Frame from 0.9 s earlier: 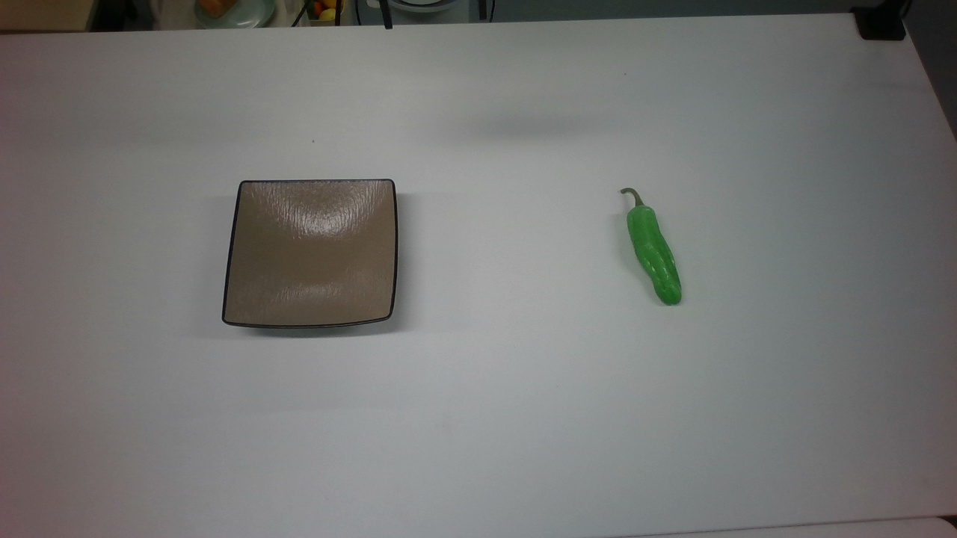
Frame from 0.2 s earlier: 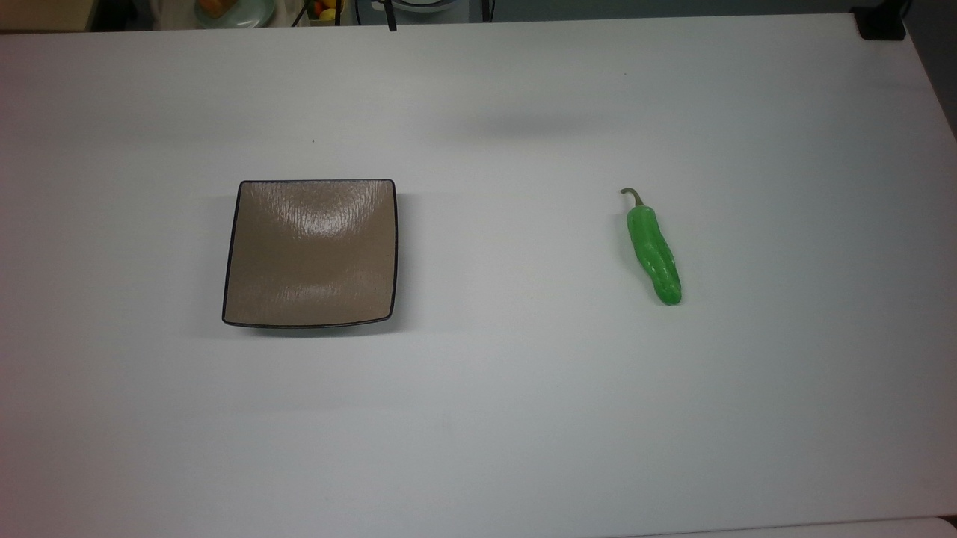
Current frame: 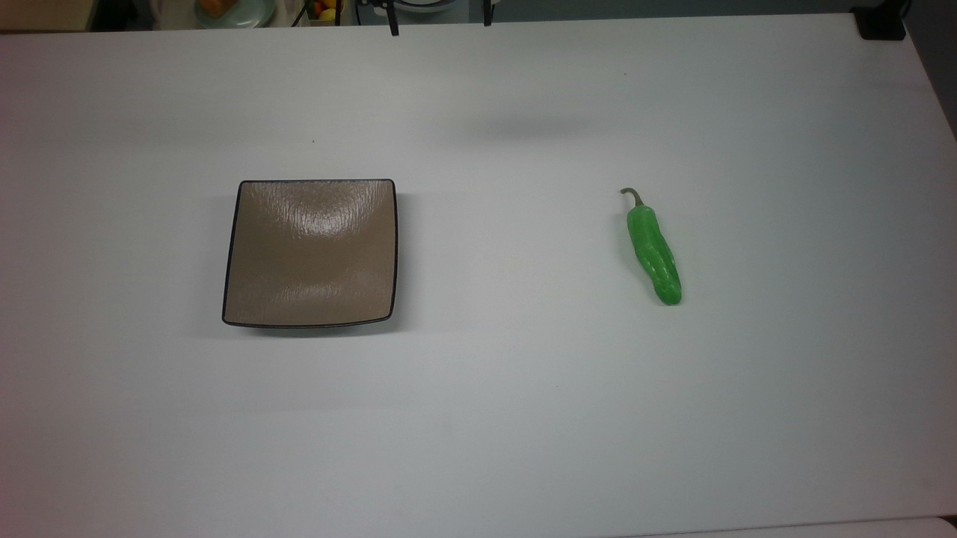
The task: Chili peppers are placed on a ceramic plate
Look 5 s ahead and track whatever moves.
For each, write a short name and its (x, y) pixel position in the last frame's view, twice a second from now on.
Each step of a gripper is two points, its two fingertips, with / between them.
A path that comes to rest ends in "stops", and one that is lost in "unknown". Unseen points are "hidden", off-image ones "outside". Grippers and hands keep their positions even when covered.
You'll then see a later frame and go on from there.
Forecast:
green chili pepper: (652, 251) (652, 251) (652, 251) (652, 251) (652, 251) (652, 251) (652, 251) (650, 251) (650, 254) (653, 220) (588, 151)
black two-finger gripper: (395, 34)/(487, 25) (482, 50)/(571, 37) (586, 84)/(670, 72) (624, 160)/(704, 152) (631, 204)/(708, 198) (623, 230)/(696, 224) (615, 249)/(684, 243) (620, 257)/(670, 251) (629, 257)/(664, 251) (631, 221)/(669, 215) (565, 153)/(606, 145)

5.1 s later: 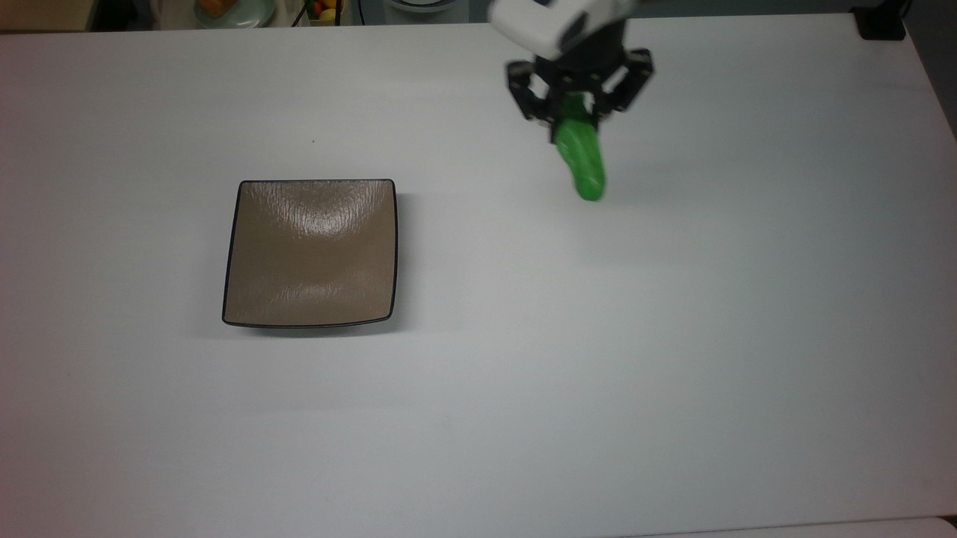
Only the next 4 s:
green chili pepper: (577, 140) (438, 140) (344, 164) (311, 221) (312, 253) (311, 256) (307, 254) (306, 248) (311, 245)
black two-finger gripper: (553, 142)/(595, 134) (416, 140)/(459, 139) (324, 160)/(366, 161) (292, 212)/(332, 215) (294, 244)/(332, 247) (293, 247)/(331, 250) (280, 246)/(339, 248) (273, 193)/(354, 199) (277, 133)/(365, 145)

